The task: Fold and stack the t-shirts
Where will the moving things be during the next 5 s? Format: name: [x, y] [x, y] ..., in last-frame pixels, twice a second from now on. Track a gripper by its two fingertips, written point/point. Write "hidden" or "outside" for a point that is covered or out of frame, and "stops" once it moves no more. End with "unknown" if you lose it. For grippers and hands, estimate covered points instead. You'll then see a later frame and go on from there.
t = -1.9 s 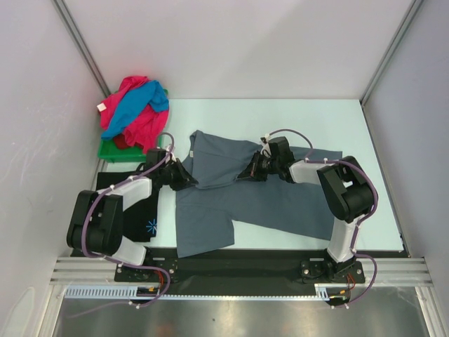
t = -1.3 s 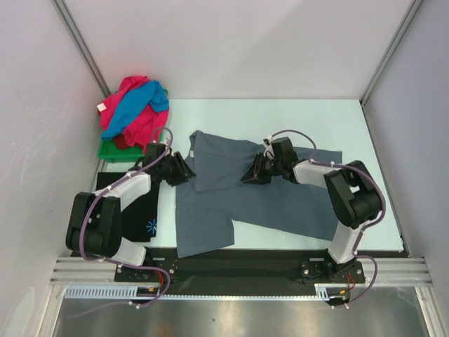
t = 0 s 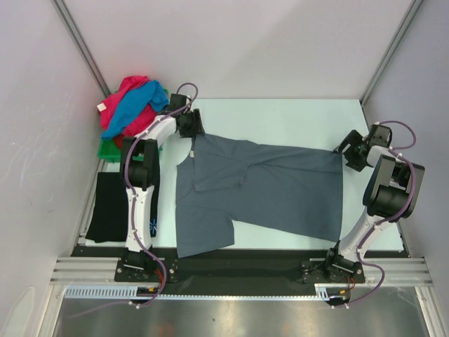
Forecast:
robot's left gripper: [194, 136]/[204, 134] [197, 135]/[197, 135] [193, 133]/[194, 133] [173, 122]/[189, 116] [181, 133]/[196, 129] [183, 133]/[196, 129] [189, 133]/[200, 129] [189, 133]/[200, 129] [189, 134]/[200, 130] [188, 133]/[200, 129] [183, 122]/[199, 118]
robot's right gripper: [334, 152]/[347, 164] [337, 151]/[343, 157] [339, 147]/[342, 149] [342, 150]/[354, 160] [335, 150]/[347, 159] [339, 159]/[346, 166] [334, 161]/[338, 166] [334, 163]/[335, 164] [338, 163]/[338, 163] [338, 167]/[338, 167] [339, 158]/[350, 169]

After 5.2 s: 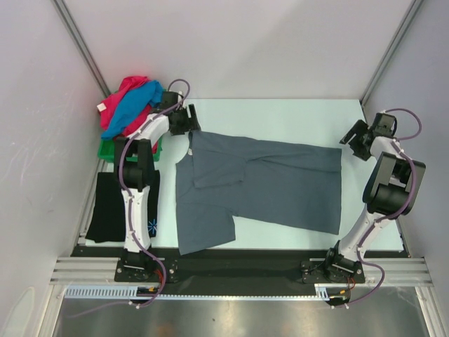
gray t-shirt: [251, 185] [251, 185] [250, 180] [250, 171] [250, 168] stops
robot's left gripper: [185, 133]/[200, 129] [191, 135]/[199, 132] [197, 128]/[197, 128] [195, 116]/[196, 116] [171, 114]/[183, 108] [170, 191]/[183, 185] [174, 215]/[186, 208] [184, 207]/[187, 206] [185, 206]/[185, 206] [190, 205]/[190, 205] [190, 204]/[190, 204]
robot's right gripper: [341, 142]/[354, 153] [334, 148]/[345, 156] [337, 148]/[337, 148] [336, 134]/[336, 135] [338, 140]/[347, 148] [305, 154]/[319, 160] [288, 171]/[304, 175] [293, 175]/[308, 180] [319, 201]/[328, 211] [330, 207]/[336, 217] [333, 206]/[336, 211]

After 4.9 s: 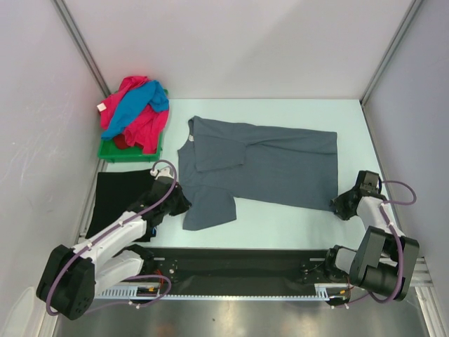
gray t-shirt: [251, 168] [252, 167] [254, 164] [259, 153] [259, 149] stops
robot's left gripper: [190, 204]/[190, 204] [190, 203]/[190, 203] [191, 185]/[191, 185] [195, 141]/[195, 141] [194, 131]/[194, 131] [196, 125]/[196, 125] [200, 120]/[200, 120] [202, 117]/[202, 117] [201, 114]/[201, 114] [201, 113]/[204, 111] [200, 122]/[208, 119]
robot's right gripper: [332, 205]/[336, 213] [335, 208]/[335, 209] [339, 197]/[339, 197] [340, 172]/[340, 172] [339, 164]/[339, 164] [339, 161]/[339, 161] [338, 161]/[338, 161] [338, 160]/[338, 160] [339, 158]/[339, 158] [342, 149]/[347, 154] [292, 135]/[302, 140]

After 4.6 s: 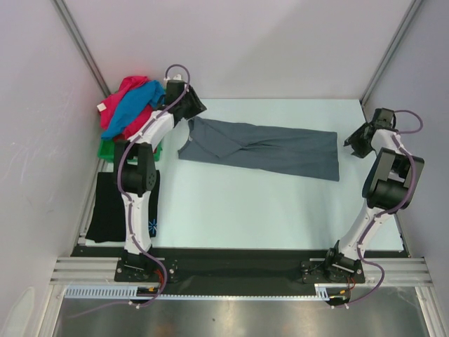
gray t-shirt: [259, 147] [259, 147] [259, 147] [259, 147] [259, 147] [259, 147] [259, 147] [260, 147] [260, 147] [264, 149] [258, 162]
robot's left gripper: [198, 112]/[205, 108] [208, 130]/[215, 128] [223, 146]/[229, 145] [217, 156]/[224, 154] [197, 174]/[212, 166] [186, 169]/[198, 157] [187, 162]/[196, 151] [190, 156]/[194, 152] [191, 154]/[194, 151] [195, 141]/[197, 139] [196, 113]/[198, 111]
robot's right gripper: [345, 145]/[352, 153] [276, 139]/[282, 142] [252, 155]/[252, 155] [252, 148]/[252, 148] [262, 154]/[271, 158] [310, 174]/[324, 188] [327, 172]/[333, 187] [328, 175]/[331, 181] [330, 179]/[330, 179] [315, 191]/[315, 191] [274, 224]/[274, 224]

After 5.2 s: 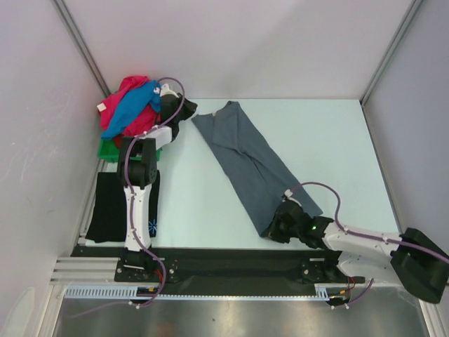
robot's left gripper: [194, 106]/[196, 105] [189, 113]/[198, 108] [194, 131]/[202, 126] [198, 134]/[207, 127] [202, 124]/[203, 123] [209, 117]/[209, 117] [215, 112]/[218, 108] [195, 128]/[206, 120] [217, 221]/[232, 216] [237, 236]/[245, 231] [235, 236]/[235, 236]
robot's right gripper: [262, 236]/[262, 236] [218, 238]/[231, 239] [240, 150]/[258, 152] [258, 126]/[270, 130] [253, 130]/[259, 132] [257, 132]/[257, 132] [266, 130]/[267, 131] [291, 153]/[301, 159] [293, 187]/[306, 194] [293, 192]/[306, 199] [286, 196]/[300, 203]

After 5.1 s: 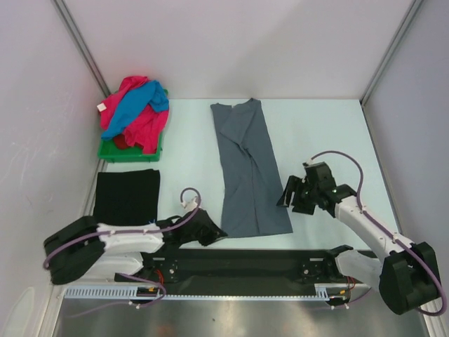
gray t-shirt: [250, 172] [241, 176] [242, 176] [242, 174] [242, 162] [242, 152] [241, 147] stops
robot's left gripper: [226, 234]/[226, 234] [213, 239]/[213, 239] [215, 240]/[215, 240] [215, 241]/[215, 241] [220, 217]/[220, 217] [217, 156]/[217, 156] [216, 147]/[216, 147] [204, 150]/[211, 146] [231, 158]/[236, 157] [226, 176]/[231, 175] [219, 176]/[226, 175]
robot's right gripper: [278, 204]/[292, 209] [274, 227]/[286, 230] [271, 235]/[278, 237] [278, 235]/[278, 235] [280, 212]/[280, 212] [267, 153]/[267, 153] [270, 147]/[270, 147] [271, 141]/[279, 145] [255, 158]/[260, 159] [266, 177]/[266, 177] [262, 170]/[263, 170]

